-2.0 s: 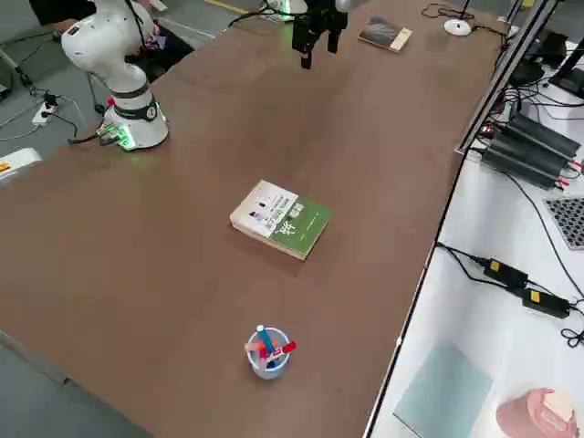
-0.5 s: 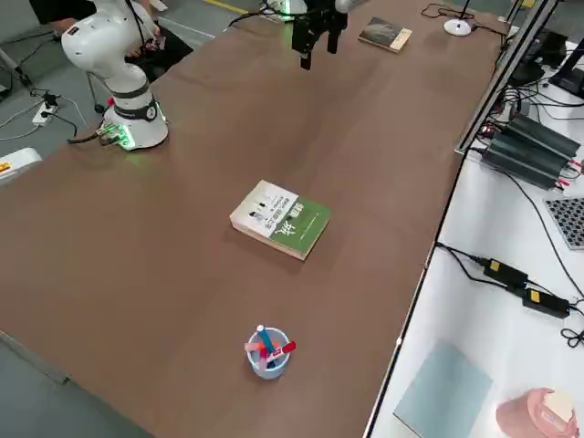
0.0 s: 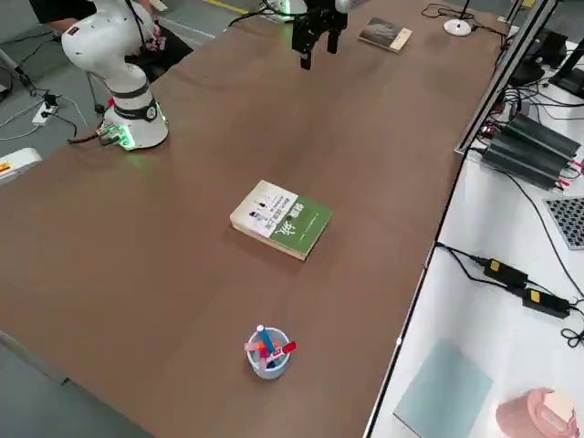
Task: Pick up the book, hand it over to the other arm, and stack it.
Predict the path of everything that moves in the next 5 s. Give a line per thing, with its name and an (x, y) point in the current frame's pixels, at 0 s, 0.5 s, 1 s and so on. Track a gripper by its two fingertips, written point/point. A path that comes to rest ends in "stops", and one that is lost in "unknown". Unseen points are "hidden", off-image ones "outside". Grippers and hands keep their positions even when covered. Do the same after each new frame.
right gripper: outside outside outside outside outside (399, 0)/(411, 4) (397, 3)/(408, 8) (394, 9)/(405, 14) (391, 14)/(401, 20) (391, 18)/(401, 23) (391, 21)/(401, 26)

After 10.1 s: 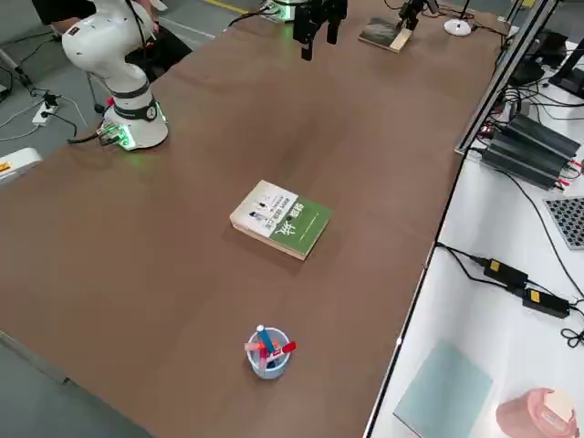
dark book with beige strip: (385, 35) (384, 36) (383, 36) (382, 36) (382, 36) (382, 36) (384, 32) (385, 28) (390, 21) (395, 15) (397, 8)
right gripper: (397, 28)/(404, 33) (398, 30)/(401, 33) (398, 31)/(401, 33) (399, 31)/(401, 33) (399, 29)/(402, 30) (400, 26)/(402, 28) (401, 21)/(404, 23) (403, 16)/(406, 18) (409, 9)/(412, 11) (414, 2)/(417, 4) outside

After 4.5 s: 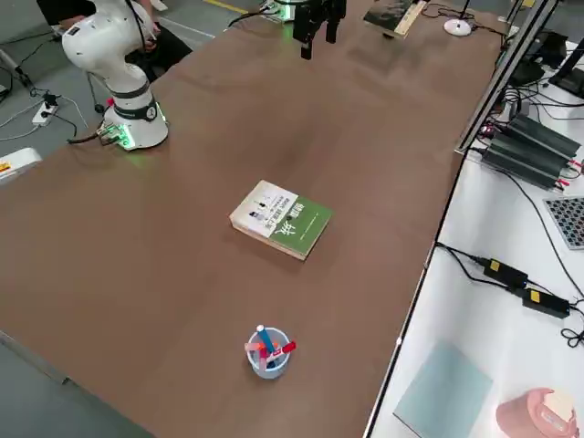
dark book with beige strip: (395, 15) (397, 8) (398, 2) (394, 4) (390, 5) (385, 8) (373, 14) (366, 18) (363, 22) (356, 28) (350, 33)
left gripper: (307, 58)/(331, 42) (307, 58)/(331, 41) (308, 57)/(330, 42) (308, 55)/(327, 45) (309, 53)/(323, 49) (312, 49)/(320, 51) (324, 31)/(323, 49) (327, 27)/(322, 50) (322, 32)/(318, 54) (319, 37)/(315, 59) (317, 43)/(313, 64)
right gripper: (414, 2)/(417, 4) outside outside outside outside outside outside outside (391, 3)/(393, 5) (384, 9)/(386, 12) (377, 15)/(380, 18)

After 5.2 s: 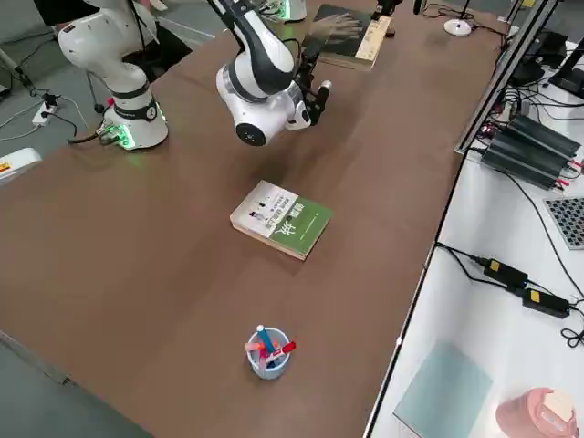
dark book with beige strip: (347, 36) (341, 40) (341, 39) (340, 39) (340, 39) (340, 39) (339, 39) (339, 40) (339, 42) (337, 45) (331, 50)
left gripper: (316, 45)/(312, 67) (316, 51)/(311, 74) (317, 58)/(312, 80) (322, 55)/(316, 77) (327, 50)/(321, 72) (330, 46)/(325, 68) (333, 51)/(329, 65) (332, 54)/(330, 62) (332, 56)/(330, 60) (330, 58)/(328, 62) (324, 63)/(322, 67)
right gripper: (374, 17)/(377, 20) (368, 23)/(370, 26) (368, 23)/(371, 26) (368, 23)/(371, 26) (368, 23)/(370, 26) (367, 24)/(370, 26) (367, 24)/(370, 26) (367, 24)/(370, 27) (369, 20)/(373, 30) (374, 16)/(379, 34) (381, 20)/(388, 39)

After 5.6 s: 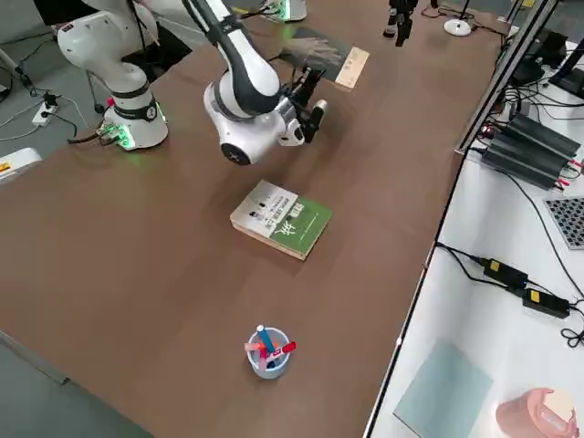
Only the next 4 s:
dark book with beige strip: (324, 57) (302, 90) (286, 117) (276, 141) (270, 166) (272, 187) (272, 202) (272, 212) (274, 214)
left gripper: (318, 68)/(316, 73) (295, 97)/(294, 102) (280, 122)/(278, 127) (270, 144)/(268, 149) (264, 167)/(262, 172) (264, 185)/(262, 190) (262, 197)/(261, 201) (261, 205)/(260, 209) (261, 208)/(260, 213)
right gripper: (391, 24)/(399, 46) (392, 23)/(405, 35) (397, 22)/(413, 29) (404, 21)/(420, 24) (411, 21)/(427, 21) (417, 19)/(432, 18) (420, 15)/(435, 11) (422, 13)/(437, 7) outside

